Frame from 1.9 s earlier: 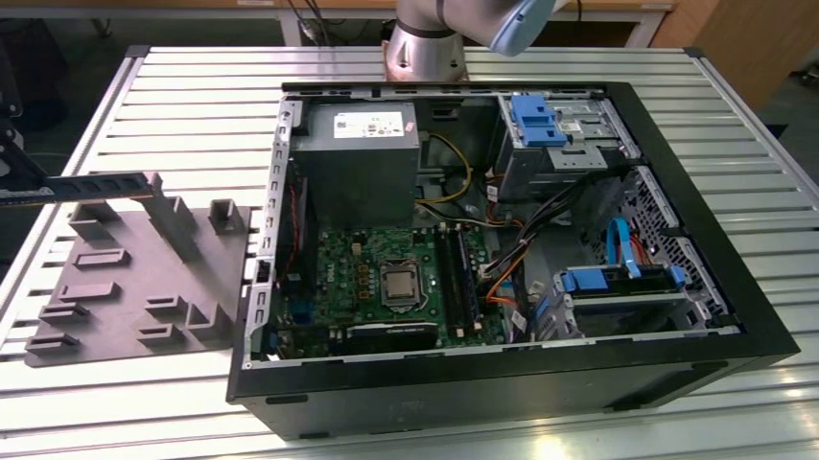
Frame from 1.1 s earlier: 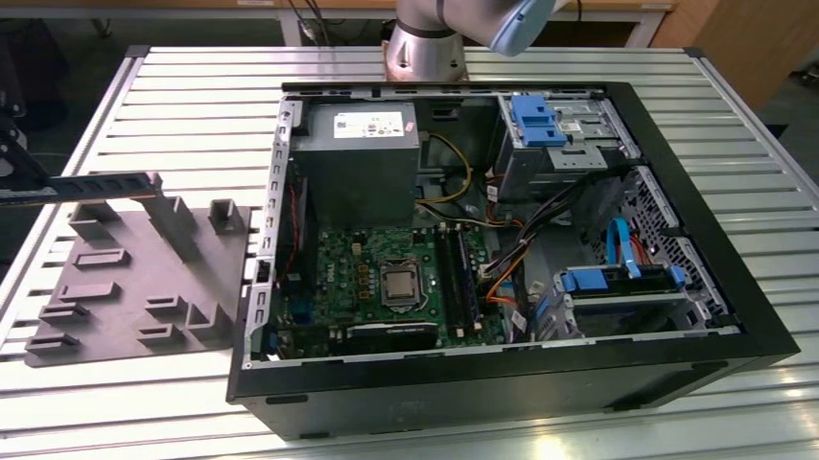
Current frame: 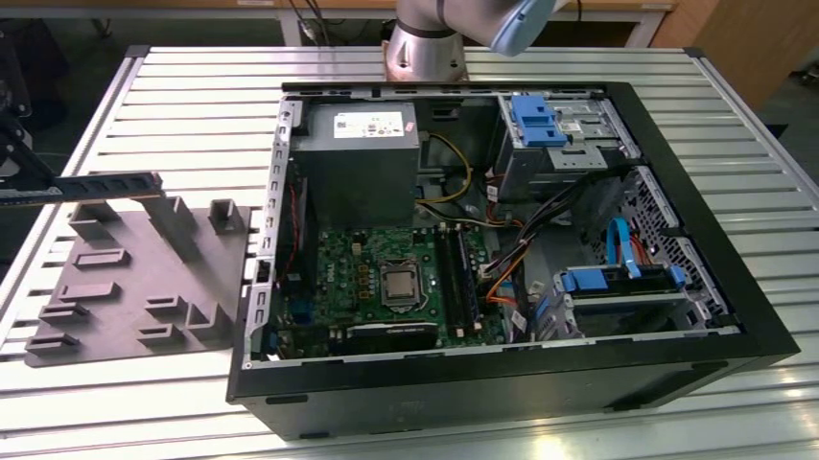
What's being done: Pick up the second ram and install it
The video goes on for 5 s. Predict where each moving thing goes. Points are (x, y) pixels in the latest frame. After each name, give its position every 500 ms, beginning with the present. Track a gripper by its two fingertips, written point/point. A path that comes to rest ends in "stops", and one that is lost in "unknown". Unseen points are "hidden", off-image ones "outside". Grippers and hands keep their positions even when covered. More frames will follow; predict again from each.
RAM stick: (65, 189) (67, 189) (69, 189) (70, 189) (71, 189) (73, 189) (75, 189) (77, 189) stops
gripper: (38, 193)/(38, 194) (41, 193)/(40, 194) (44, 193)/(43, 194) (46, 193)/(45, 194) (48, 193)/(47, 194) (49, 193)/(49, 194) (52, 192)/(51, 194) (54, 192)/(53, 194) stops

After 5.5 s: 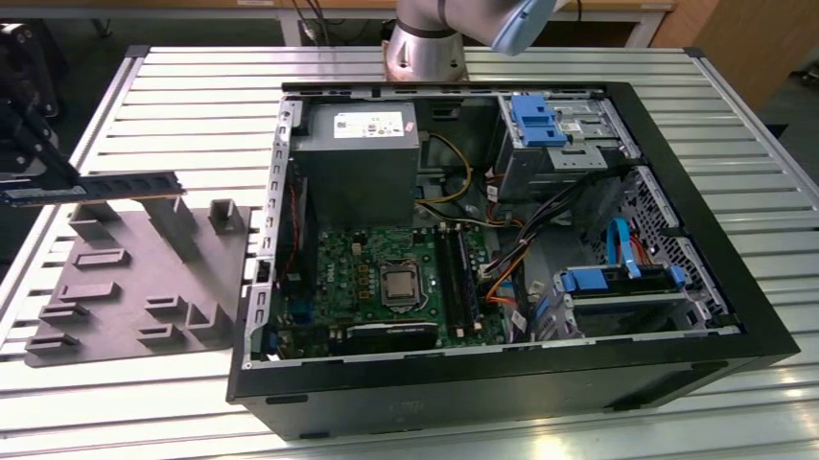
RAM stick: (86, 188) (89, 188) (93, 188) (96, 188) (97, 188) (100, 188) (102, 188) (103, 188) stops
gripper: (62, 192)/(62, 193) (65, 192)/(65, 193) (68, 192)/(67, 193) (71, 192)/(70, 193) (73, 191)/(73, 193) (75, 191)/(75, 193) (77, 191)/(76, 193) (79, 191)/(78, 193) stops

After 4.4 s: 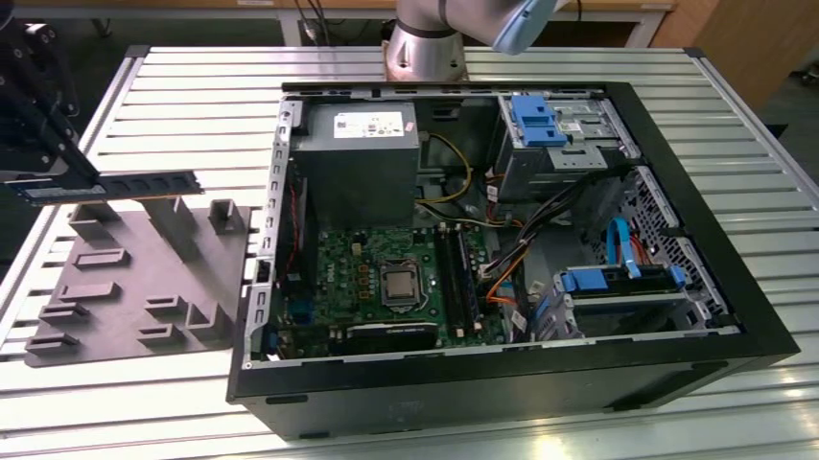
gripper: (83, 191)/(82, 193) (85, 191)/(84, 193) (86, 191)/(86, 192) (88, 191)/(88, 192) (90, 191)/(89, 192) (91, 191)/(91, 192) (93, 191)/(92, 192) stops

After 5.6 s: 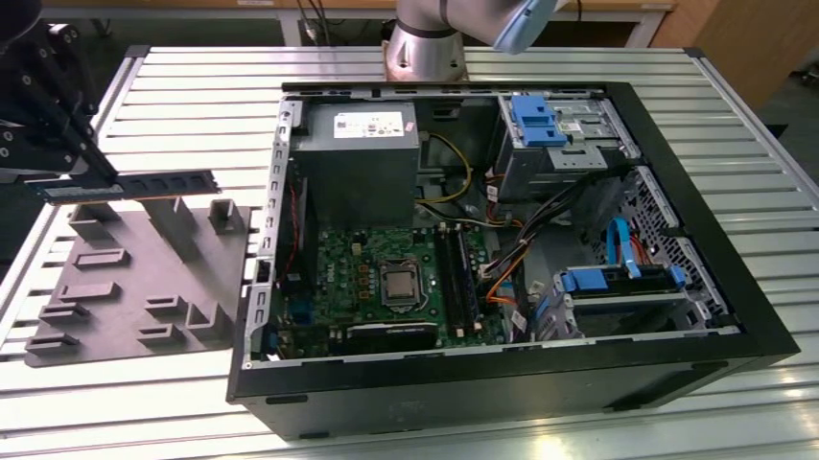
RAM stick: (124, 187) (126, 187) (128, 187) (130, 187) (133, 187) (134, 187) (136, 187) (138, 186) stops
gripper: (101, 190)/(101, 192) (103, 190)/(102, 192) (104, 190)/(104, 192) (106, 190)/(106, 192) (108, 190)/(108, 191) (111, 190)/(110, 191) (112, 190)/(112, 191) (114, 190)/(114, 191) (116, 190)/(115, 191) stops

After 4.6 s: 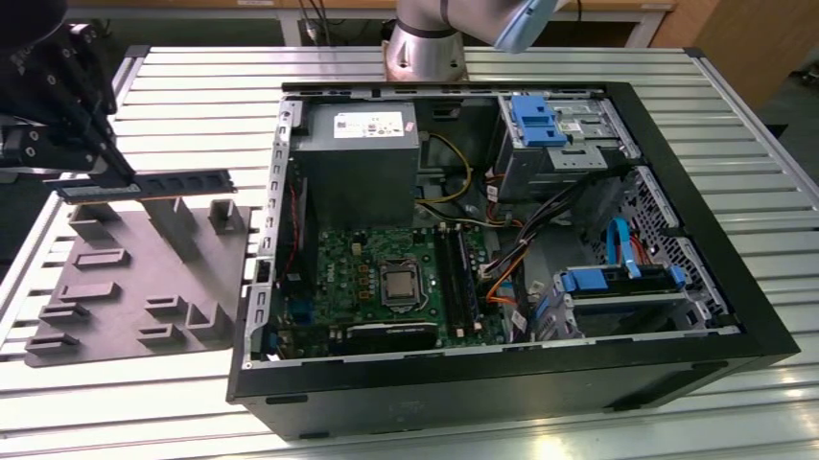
RAM stick: (142, 185) (144, 185) (147, 185) (150, 185) (153, 185) (158, 185) (165, 185) (171, 184) (177, 184) (184, 184) (191, 184)
gripper: (119, 190)/(118, 191) (121, 190)/(121, 191) (123, 189)/(122, 191) (126, 189)/(125, 191) (129, 189)/(128, 191) (132, 189)/(132, 190) (136, 189)/(136, 190) (142, 189)/(141, 190) (151, 188)/(150, 190) (161, 188)/(160, 189) (169, 187)/(169, 189)

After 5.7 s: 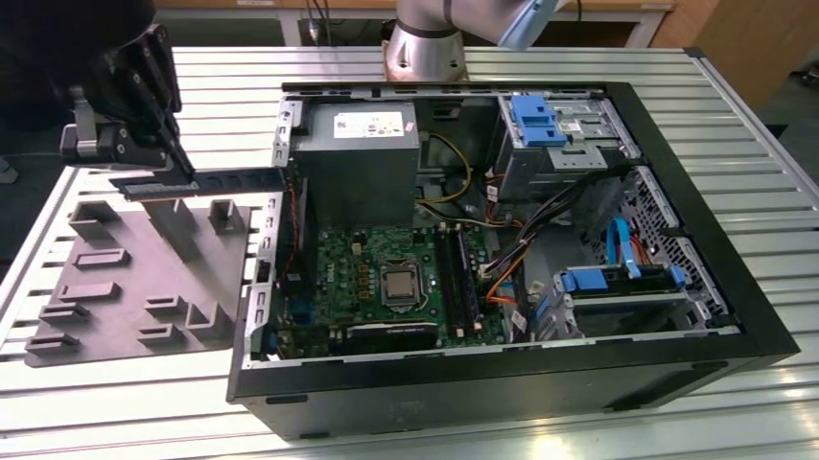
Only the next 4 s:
RAM stick: (202, 184) (210, 184) (217, 183) (224, 183) (230, 183) (238, 183) (244, 182) (252, 181) (258, 181)
gripper: (180, 187)/(179, 188) (187, 186)/(186, 188) (195, 186)/(194, 188) (201, 186)/(201, 187) (208, 186)/(208, 187) (215, 185)/(215, 187) (222, 185)/(222, 186) (230, 184)/(230, 186) (239, 183)/(239, 185)

